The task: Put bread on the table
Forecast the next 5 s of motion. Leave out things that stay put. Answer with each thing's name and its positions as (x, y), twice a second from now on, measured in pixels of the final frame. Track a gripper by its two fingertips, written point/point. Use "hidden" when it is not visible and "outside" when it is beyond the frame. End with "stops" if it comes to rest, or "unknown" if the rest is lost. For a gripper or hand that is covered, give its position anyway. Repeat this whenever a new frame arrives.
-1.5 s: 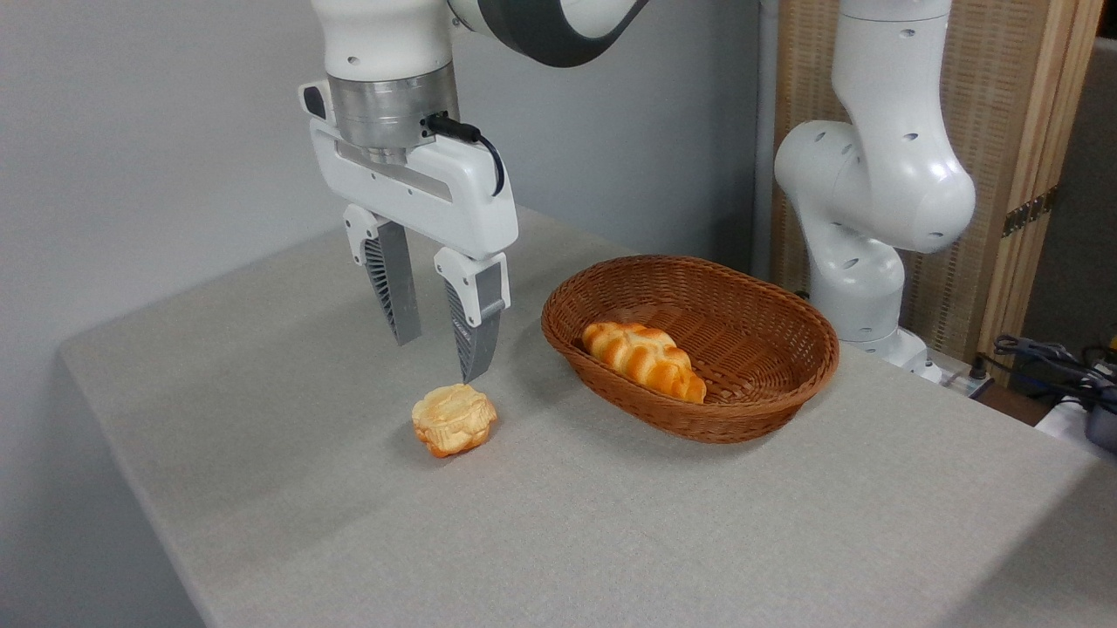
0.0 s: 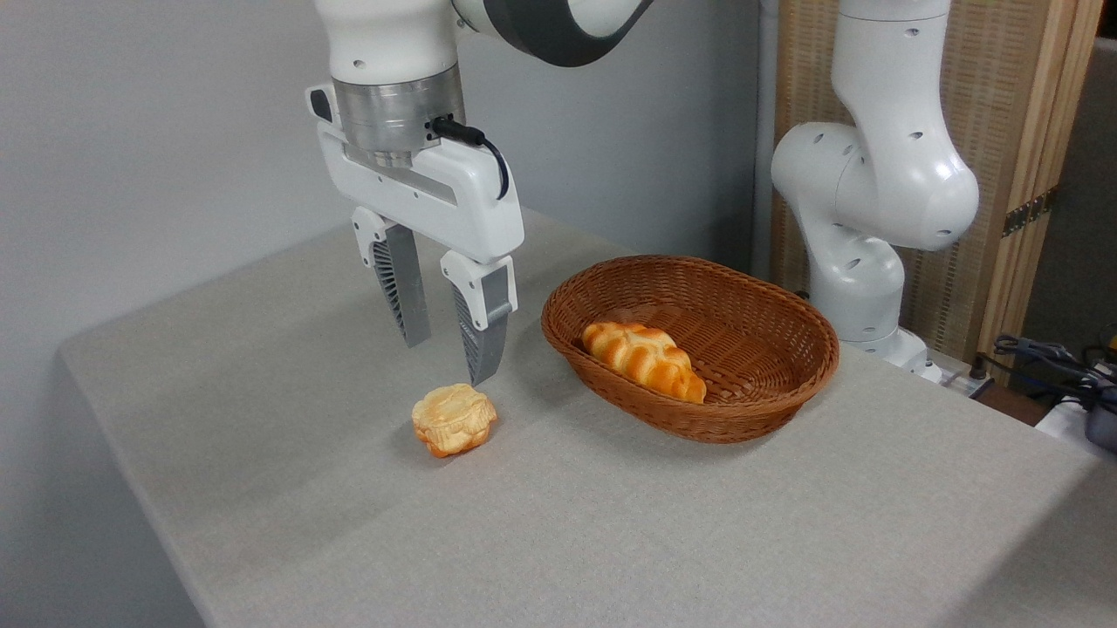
robot gripper: (482, 380)/(415, 344) (483, 379)/(418, 341) (486, 376)/(432, 335) (498, 368)/(460, 322) (547, 341)/(537, 289) (589, 327)/(599, 277) (613, 330)/(630, 279) (616, 363)/(646, 319) (620, 372)/(649, 326) stops

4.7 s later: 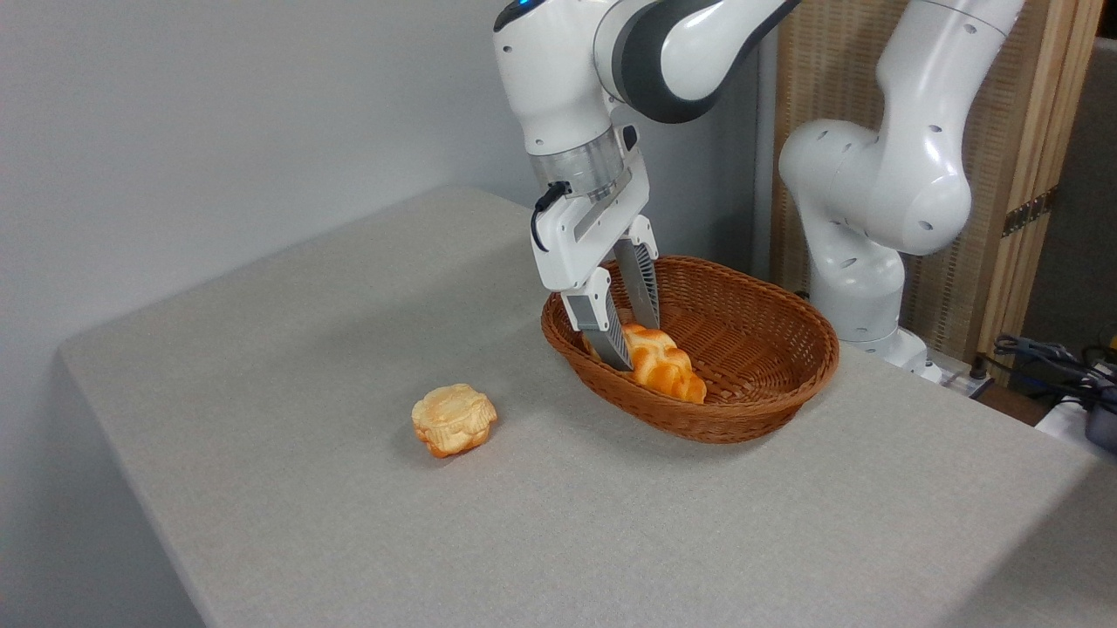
golden croissant bread: (644, 363) (647, 362) (648, 349) (638, 328) (597, 319) (559, 358) (520, 397) (494, 422) (504, 401) (534, 381) (542, 383)
robot gripper: (623, 372)/(649, 330) (628, 363)/(648, 331) (631, 347)/(649, 319) (621, 324)/(638, 297) (583, 312)/(600, 290) (541, 357)/(562, 325) (498, 401)/(524, 361) (468, 426)/(495, 378) (460, 402)/(480, 348) (475, 372)/(462, 315) (490, 362)/(442, 312)

